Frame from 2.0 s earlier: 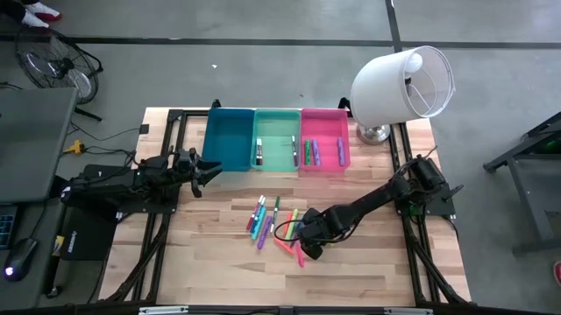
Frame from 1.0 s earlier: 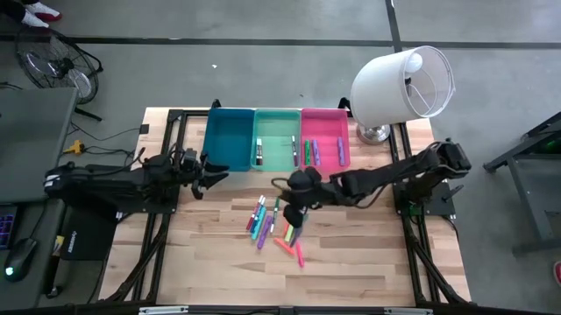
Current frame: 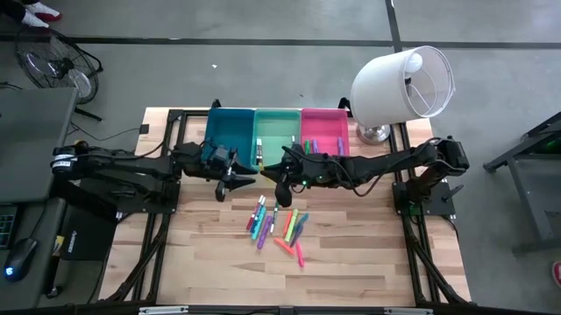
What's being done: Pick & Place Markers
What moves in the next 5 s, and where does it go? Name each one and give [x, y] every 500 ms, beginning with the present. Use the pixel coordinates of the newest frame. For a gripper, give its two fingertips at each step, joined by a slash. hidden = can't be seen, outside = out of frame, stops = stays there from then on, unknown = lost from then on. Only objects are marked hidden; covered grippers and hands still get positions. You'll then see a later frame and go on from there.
yellow marker: [262, 169] [261, 167] [260, 165] [259, 163] [259, 162] [259, 162] [259, 162] [259, 162] [259, 159] [259, 156] [237, 137]
robot's left gripper: [258, 174]/[256, 181] [257, 175]/[255, 181] [257, 171]/[255, 177] [260, 163]/[259, 169] [272, 169]/[270, 175] [271, 172]/[271, 174] [271, 171]/[271, 173] [271, 171]/[271, 173] [271, 170]/[271, 172] [271, 164]/[271, 165] [238, 138]/[239, 139]
robot's right gripper: [261, 171]/[262, 170] [261, 169]/[262, 168] [259, 162]/[260, 161] [258, 160]/[259, 159] [259, 161]/[259, 160] [259, 163]/[259, 161] [259, 164]/[259, 162] [259, 164]/[259, 163] [259, 168]/[261, 162] [285, 149]/[290, 141] [298, 164]/[303, 156]

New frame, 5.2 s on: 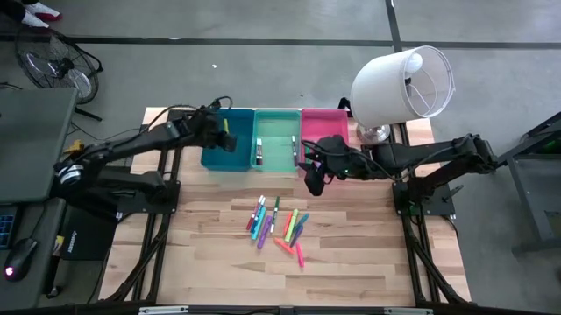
yellow marker: [226, 129] [226, 139] [230, 141] [238, 151] stops
robot's left gripper: [229, 139]/[231, 139] [227, 152]/[229, 152] [228, 152]/[231, 152] [232, 147]/[239, 147] [234, 142]/[239, 145] [240, 168]/[244, 174] [241, 180]/[244, 188] [241, 186]/[242, 196] [237, 200]/[236, 210] [226, 205]/[225, 215] [223, 204]/[222, 214]
robot's right gripper: [298, 164]/[304, 157] [298, 164]/[304, 157] [298, 167]/[303, 160] [298, 168]/[304, 160] [303, 172]/[308, 164] [307, 186]/[310, 178] [305, 214]/[310, 206] [302, 213]/[311, 211] [301, 209]/[309, 210] [302, 216]/[311, 217] [301, 235]/[309, 233]

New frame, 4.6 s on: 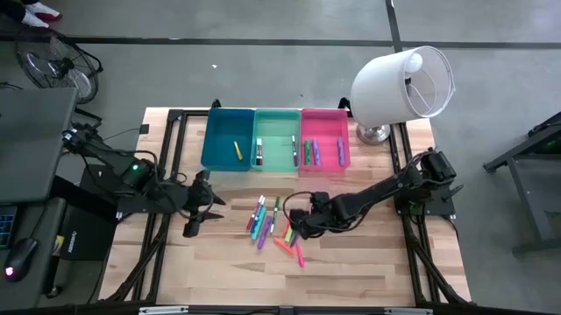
robot's right gripper: [303, 222]/[311, 222] [301, 237]/[309, 235] [292, 253]/[300, 251] [299, 256]/[307, 253] [297, 257]/[306, 254] [300, 256]/[309, 252] [309, 252]/[315, 247] [310, 254]/[314, 248] [312, 252]/[313, 251] [310, 249]/[311, 248] [313, 241]/[314, 239]

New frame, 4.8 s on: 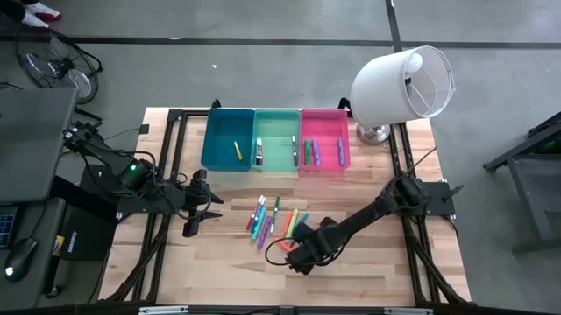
pink marker: hidden hidden [311, 203] [313, 191] [314, 179] [306, 176] [300, 174] [281, 173] [272, 173] stops
robot's left gripper: [223, 203]/[222, 214] [226, 202]/[225, 212] [245, 196]/[245, 206] [263, 175]/[263, 184] [267, 174]/[266, 182] [267, 175]/[266, 183] [267, 175]/[265, 183] [273, 173]/[272, 182] [274, 168]/[273, 177] [274, 171]/[274, 172] [274, 170]/[274, 171]
robot's right gripper: [312, 245]/[313, 243] [313, 229]/[315, 227] [310, 206]/[311, 205] [319, 187]/[320, 185] [315, 179]/[316, 177] [307, 180]/[308, 178] [302, 178]/[303, 176] [280, 176]/[281, 174] [273, 175]/[274, 173] [271, 176]/[272, 174] [270, 179]/[273, 172]

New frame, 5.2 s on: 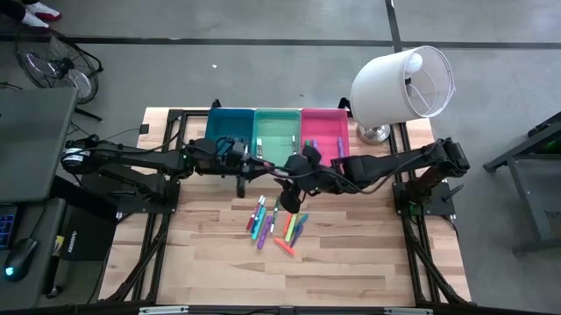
pink marker: [269, 171] [255, 145] [234, 144] [232, 149] stops
robot's left gripper: [274, 166]/[274, 167] [254, 139]/[255, 139] [234, 138]/[235, 138] [232, 144]/[233, 144] [229, 144]/[236, 144] [235, 142]/[240, 144] [240, 170]/[240, 178] [234, 192]/[232, 202] [231, 199]/[229, 209] stops
robot's right gripper: [275, 179]/[279, 170] [317, 168]/[324, 161] [324, 172]/[332, 164] [327, 170]/[334, 162] [328, 170]/[335, 162] [326, 173]/[336, 168] [311, 196]/[321, 195] [308, 218]/[318, 219] [304, 220]/[314, 222] [300, 216]/[309, 219] [300, 224]/[308, 227]

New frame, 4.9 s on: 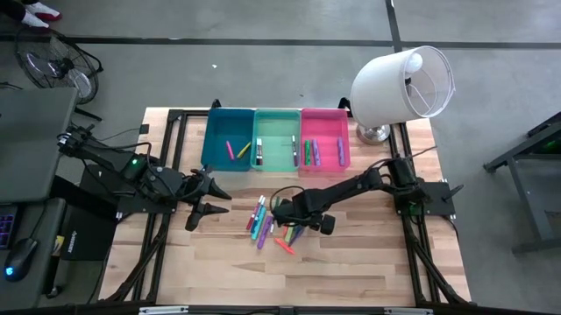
blue marker: [301, 224] [303, 225] [305, 225] [307, 226] [307, 226] [310, 225] [313, 225] stops
robot's right gripper: [300, 223]/[309, 226] [300, 225]/[308, 228] [303, 228]/[308, 229] [306, 227]/[308, 227] [308, 223]/[310, 223] [312, 222]/[314, 222] [313, 221]/[315, 220] [314, 217]/[316, 217] [314, 217]/[315, 216] stops

